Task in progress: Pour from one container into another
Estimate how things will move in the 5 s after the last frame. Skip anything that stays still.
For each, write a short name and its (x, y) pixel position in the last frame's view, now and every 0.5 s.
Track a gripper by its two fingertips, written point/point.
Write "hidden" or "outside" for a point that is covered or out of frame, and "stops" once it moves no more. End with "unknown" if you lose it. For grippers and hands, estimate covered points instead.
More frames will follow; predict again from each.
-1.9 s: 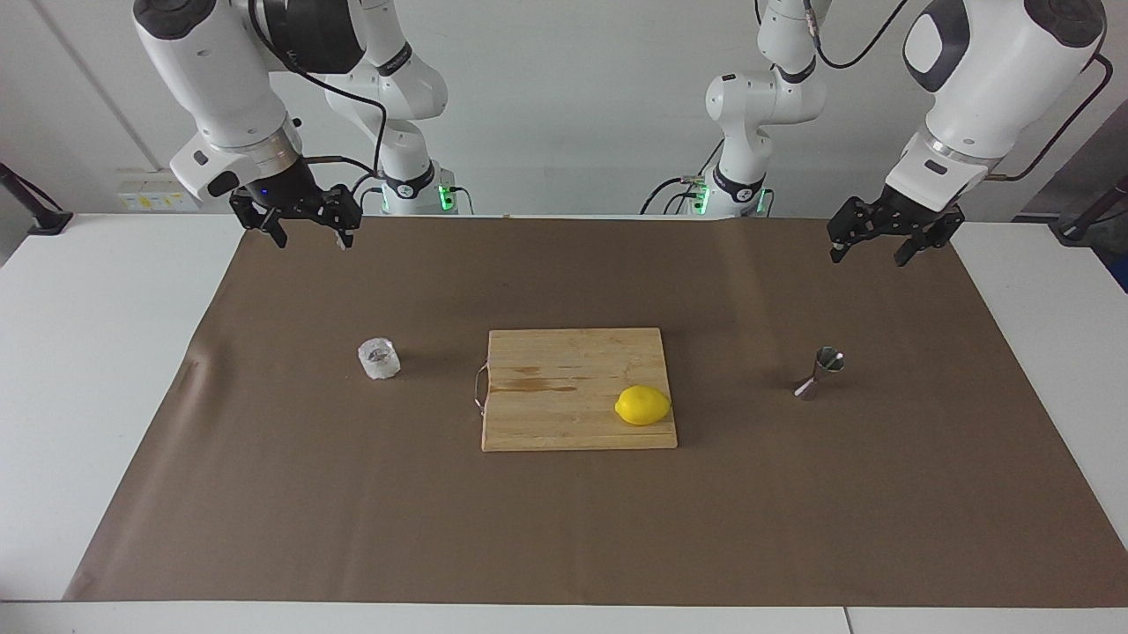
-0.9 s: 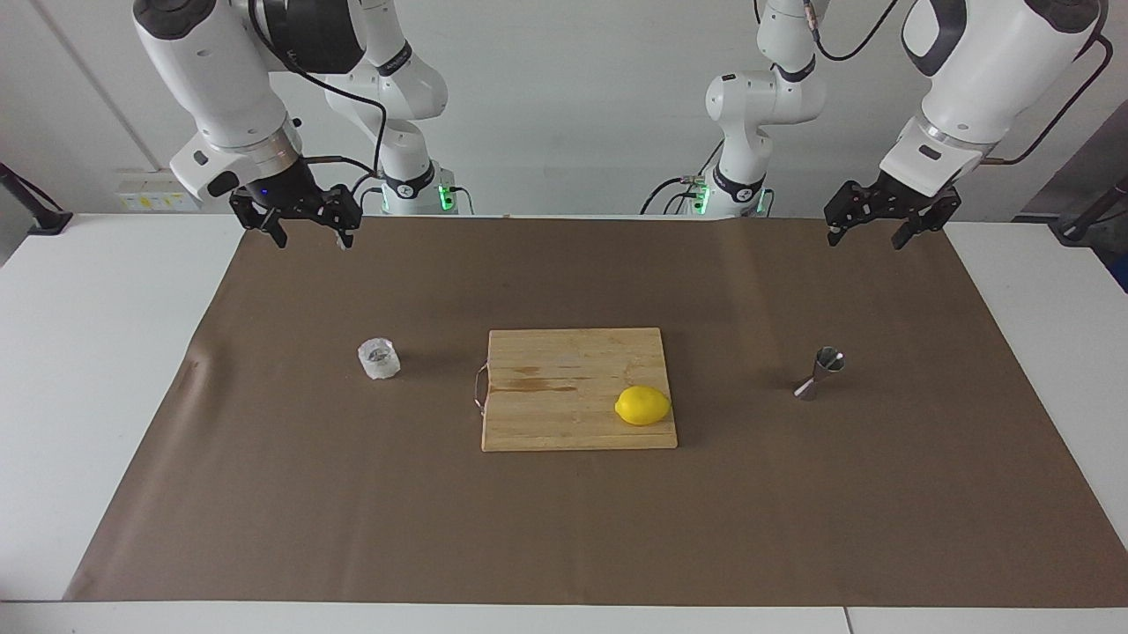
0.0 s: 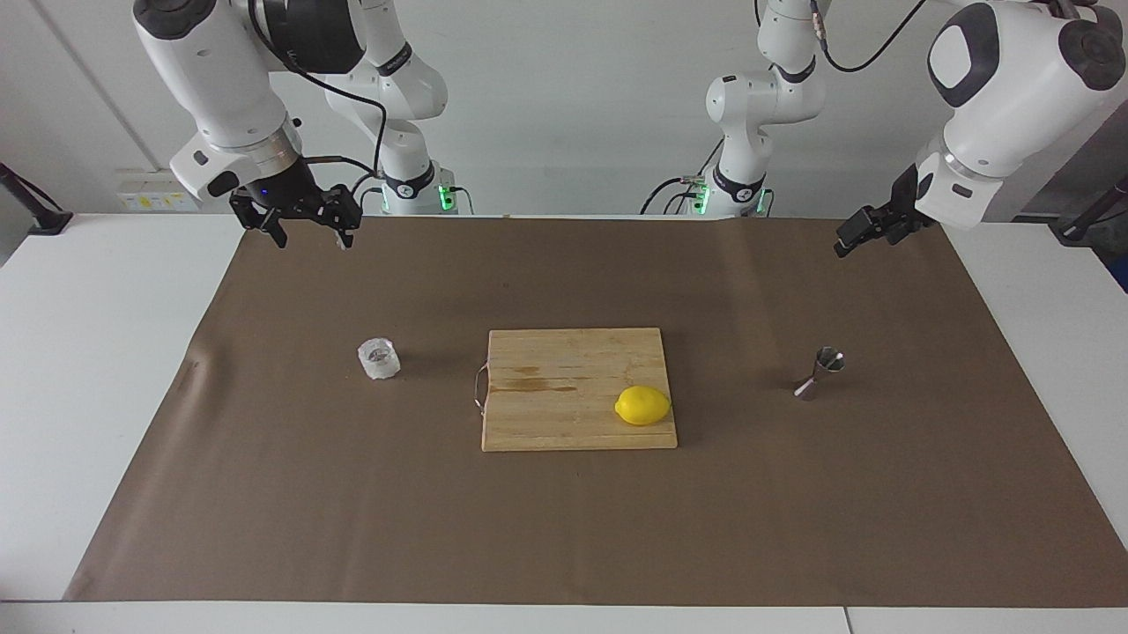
robot's left gripper: (843, 252)/(890, 240) (859, 320)/(876, 287) (864, 356)/(848, 314) (867, 377)/(832, 337) (864, 382)/(824, 343) (850, 386)/(811, 348) (851, 386)/(812, 348) (849, 386)/(812, 351) stops

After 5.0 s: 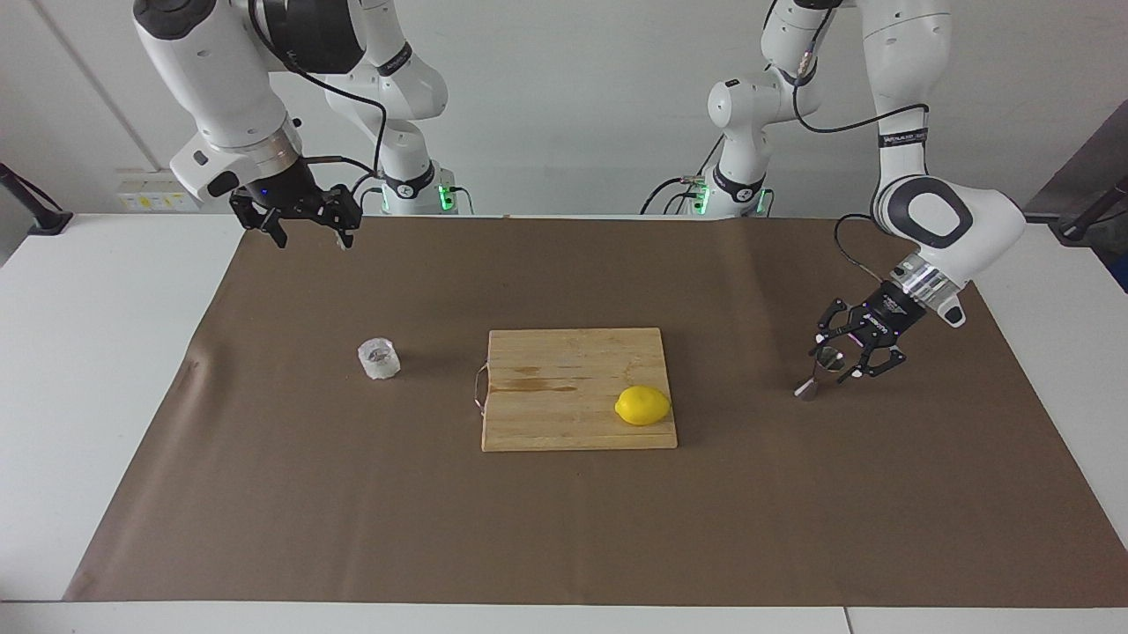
metal jigger: (818, 372) (818, 372) (816, 372) (794, 369) (689, 353) (611, 344) (561, 348) (547, 359) stops
robot's left gripper: (843, 382)/(816, 358) (838, 380)/(818, 362) (838, 380)/(818, 362) (823, 375)/(804, 355) (698, 358)/(685, 337) (608, 348)/(595, 329) (562, 350)/(548, 332) (552, 364)/(538, 347) (542, 360)/(528, 344) (547, 363)/(524, 336) (546, 356)/(517, 323)

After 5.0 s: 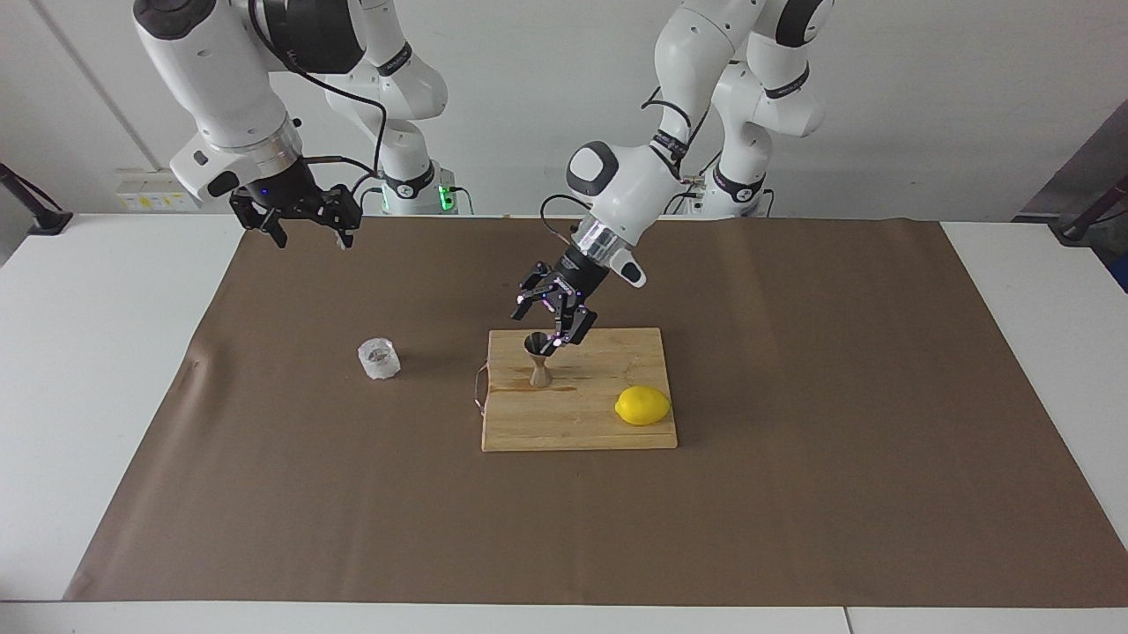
robot's left gripper: (545, 355)/(516, 321) (564, 354)/(542, 315) (624, 362)/(616, 324) (667, 367)/(686, 338) (718, 352)/(769, 345) (802, 324)/(860, 328) (863, 276)/(924, 280) (874, 242)/(937, 245) (851, 249)/(913, 251) (853, 238)/(913, 238) (849, 227)/(909, 228)
robot's right gripper: (286, 242)/(347, 242) (286, 242)/(347, 242) (286, 242)/(347, 242) (286, 242)/(347, 242) (283, 243)/(345, 243) (285, 249)/(348, 246) (286, 267)/(350, 254) (304, 292)/(362, 270) (331, 322)/(373, 286) (345, 356)/(371, 313) (342, 372)/(360, 329)

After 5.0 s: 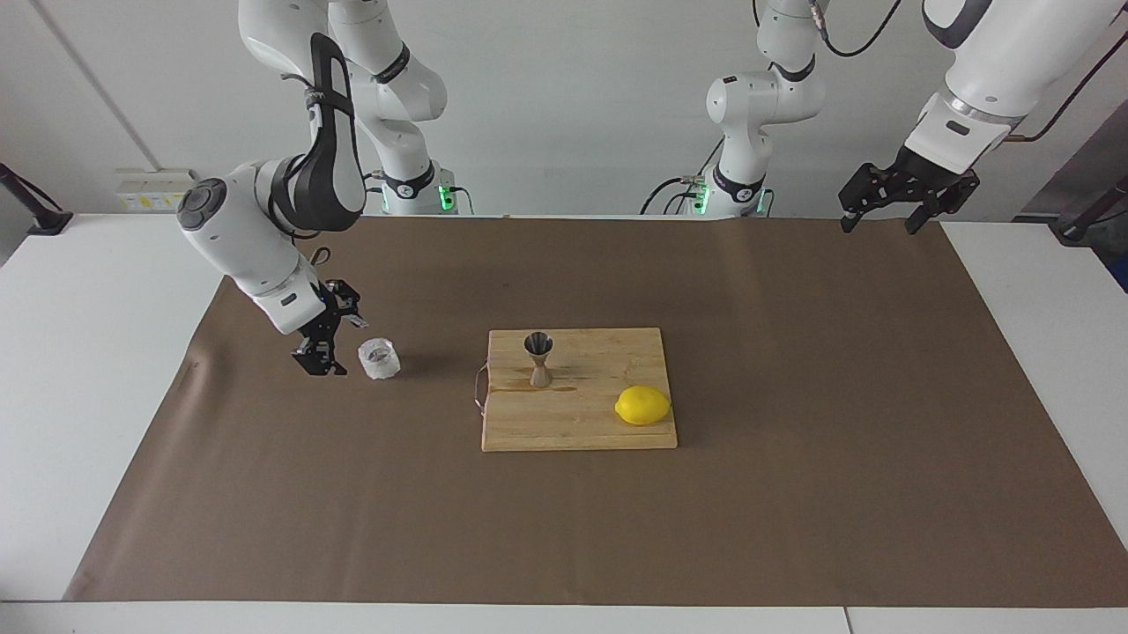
small clear glass cup: (379, 358) (379, 358) (379, 358) (379, 358) (379, 358) (379, 358) (380, 358) (383, 357) (403, 351) (436, 345) (464, 342)
robot's right gripper: (343, 372)/(362, 328) (340, 374)/(353, 331) (343, 375)/(355, 332) (355, 372)/(363, 331) (368, 373)/(375, 333) (377, 382)/(383, 343) (380, 382)/(388, 343) (388, 375)/(392, 354) (401, 374)/(405, 353) (439, 368)/(444, 346) (460, 367)/(468, 344)

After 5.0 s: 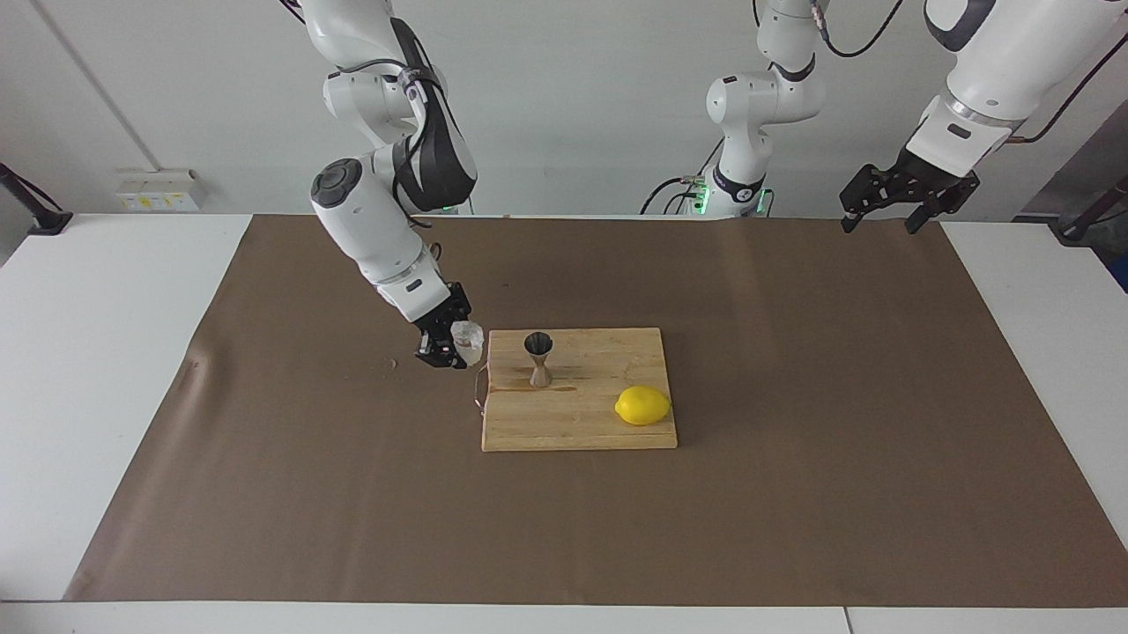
small clear glass cup: (465, 342) (494, 341) (515, 343) (511, 351) (507, 355) (507, 354) (509, 350) (510, 346) (509, 343) (505, 339) (499, 338)
robot's right gripper: (461, 366)/(469, 344) (489, 365)/(497, 343) (506, 368)/(510, 346) (512, 373)/(511, 353) (508, 376)/(504, 357) (508, 376)/(499, 358) (520, 368)/(509, 351) (518, 369)/(506, 352) (516, 368)/(504, 351) (514, 361)/(503, 344) (504, 358)/(496, 340)

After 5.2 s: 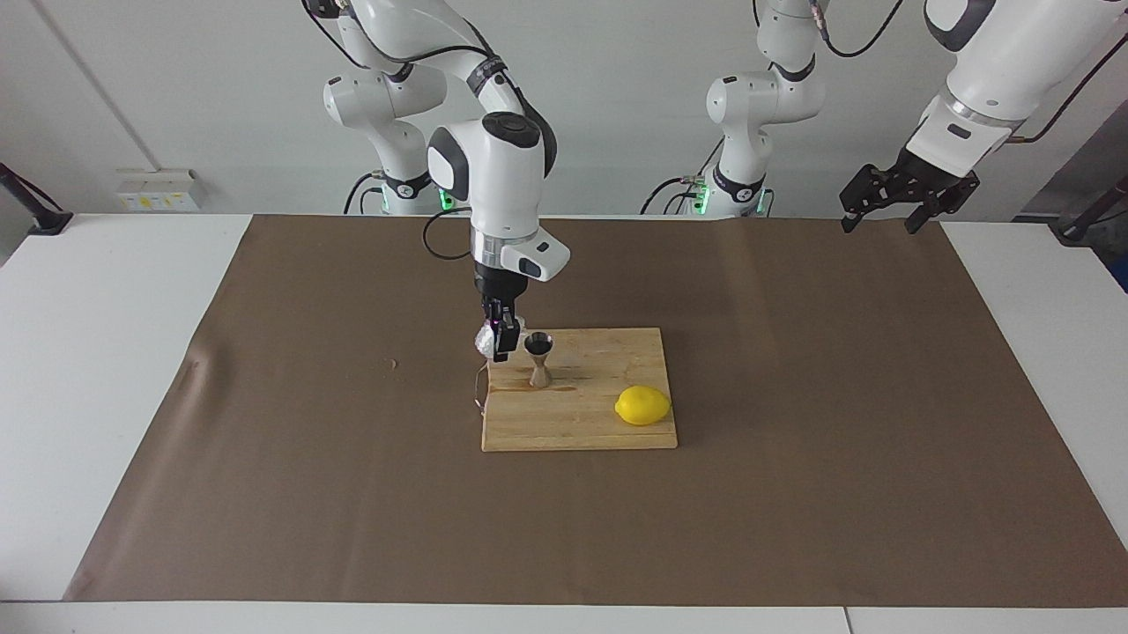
small clear glass cup: (495, 338) (465, 346) (432, 349) (407, 347) (383, 344) (367, 345) (375, 349) stops
robot's right gripper: (500, 359)/(494, 340) (459, 372)/(459, 349) (429, 370)/(433, 347) (411, 367)/(415, 346) (387, 364)/(389, 344) (366, 365)/(368, 344) (381, 370)/(382, 349) (384, 375)/(385, 341) (374, 375)/(380, 335) (321, 354)/(353, 314) (315, 336)/(373, 311)

